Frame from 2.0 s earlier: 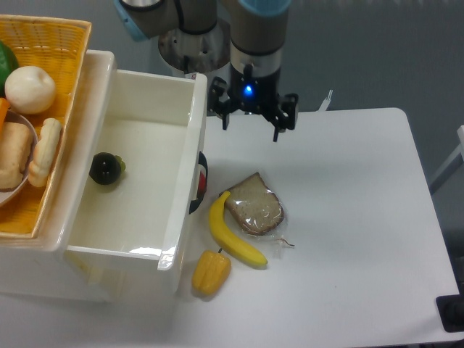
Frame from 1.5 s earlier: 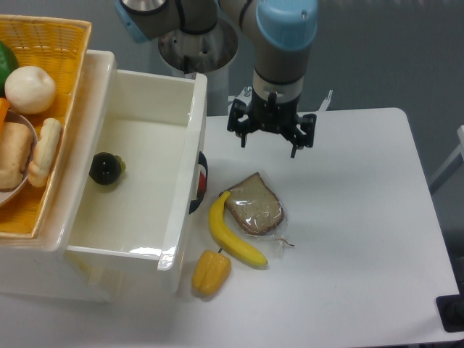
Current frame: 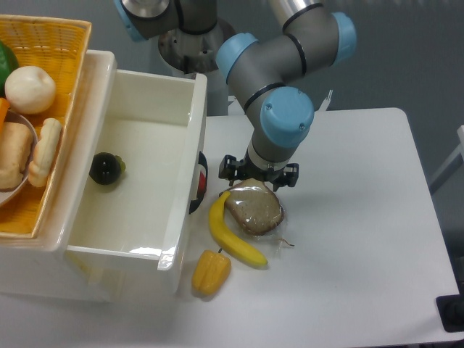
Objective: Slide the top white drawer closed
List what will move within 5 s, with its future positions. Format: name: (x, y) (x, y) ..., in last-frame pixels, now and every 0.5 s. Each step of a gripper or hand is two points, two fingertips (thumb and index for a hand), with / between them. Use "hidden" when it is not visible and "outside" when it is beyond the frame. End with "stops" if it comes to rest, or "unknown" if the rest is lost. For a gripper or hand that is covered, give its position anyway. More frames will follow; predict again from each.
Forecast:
top white drawer: (136, 170) (129, 170) (122, 169) (105, 168) (82, 166) (70, 165) (66, 164) (62, 164) stops
dark round mangosteen: (107, 168) (99, 168) (92, 167) (79, 166) hidden hidden hidden hidden hidden hidden hidden
gripper: (271, 188)/(231, 183) (261, 193)/(221, 187) (251, 196)/(211, 188) (230, 199)/(190, 188) (207, 201)/(167, 188) (197, 199)/(157, 185) (191, 199)/(151, 184) (191, 198)/(152, 183) (187, 198)/(147, 184) (266, 198)/(225, 182) (344, 183)/(303, 166)

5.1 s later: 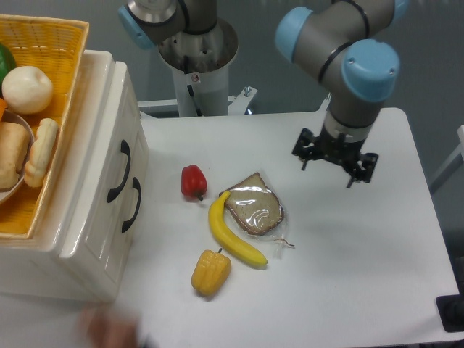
top white drawer: (59, 164) (84, 166) (104, 168) (112, 168) (112, 168) (112, 168) (112, 168) (108, 168) (94, 167) (77, 166) (65, 164)
dark round mangosteen: hidden hidden hidden (83, 165) (82, 165) (81, 165) hidden hidden (153, 195) (141, 208) (148, 220)
yellow bell pepper: (211, 273) (211, 273) (211, 273) (211, 273) (211, 273) (211, 273) (211, 273) (211, 273) (211, 273) (211, 273) (221, 271)
human hand: (83, 332)/(90, 310) (125, 251)/(130, 232) (137, 189)/(140, 166) (102, 194)/(102, 160) (96, 221)/(92, 181) (85, 206)/(90, 156) (78, 222)/(82, 190) (102, 207)/(105, 192) (141, 192)/(155, 180) (137, 206)/(147, 189) (144, 221)/(152, 200)
gripper: (355, 183)/(313, 167) (365, 174)/(322, 160) (370, 170)/(327, 157) (369, 171)/(327, 157) (372, 168)/(330, 155) (374, 167)/(332, 154) stops

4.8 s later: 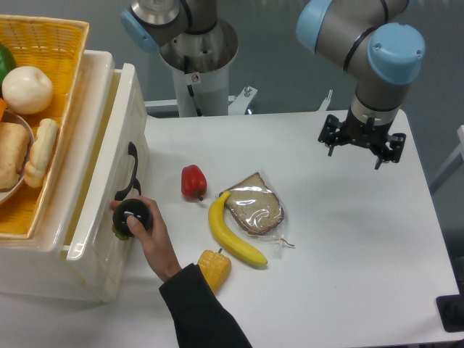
dark round mangosteen: (132, 218) (179, 225) (226, 231) (245, 236) (240, 236) stops
yellow banana: (231, 236) (253, 229) (275, 223) (291, 218) stops
bagged bread slice: (255, 206) (263, 198) (272, 189) (278, 183) stops
yellow bell pepper: (211, 273) (240, 268) (270, 264) (286, 262) stops
human hand: (130, 218)/(137, 197) (171, 228)/(182, 205) (212, 238)/(228, 212) (227, 248)/(240, 217) (213, 254)/(225, 222) outside outside outside outside outside outside
gripper: (374, 165)/(332, 153) (375, 165)/(332, 152) (374, 165)/(332, 152) (375, 165)/(332, 152) (375, 165)/(332, 152) (375, 165)/(332, 153) (375, 164)/(332, 152) (382, 162)/(339, 151) (362, 171)/(319, 158) (356, 171)/(311, 162) (337, 171)/(292, 161)

